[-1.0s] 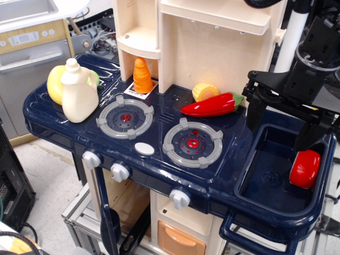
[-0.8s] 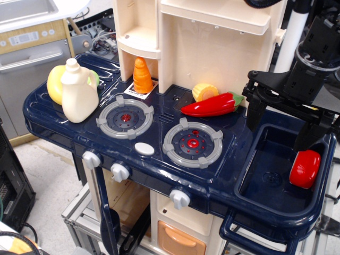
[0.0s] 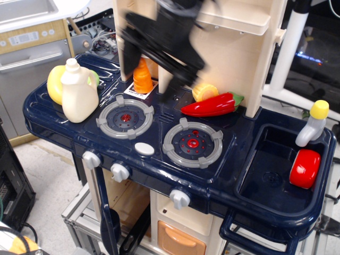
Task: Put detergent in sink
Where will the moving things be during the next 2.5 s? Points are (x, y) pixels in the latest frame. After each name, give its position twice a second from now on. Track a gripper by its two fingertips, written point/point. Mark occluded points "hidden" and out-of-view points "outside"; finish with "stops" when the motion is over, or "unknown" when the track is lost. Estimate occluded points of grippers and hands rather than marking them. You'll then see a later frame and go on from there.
cream detergent bottle: (79, 94) (79, 94) (79, 94) (79, 94) (80, 98) (134, 106)
black robot gripper: (126, 76)/(165, 103) (88, 51)/(118, 78) (70, 50)/(96, 73) (67, 65)/(94, 86) (71, 78)/(94, 93) (127, 88)/(152, 96)

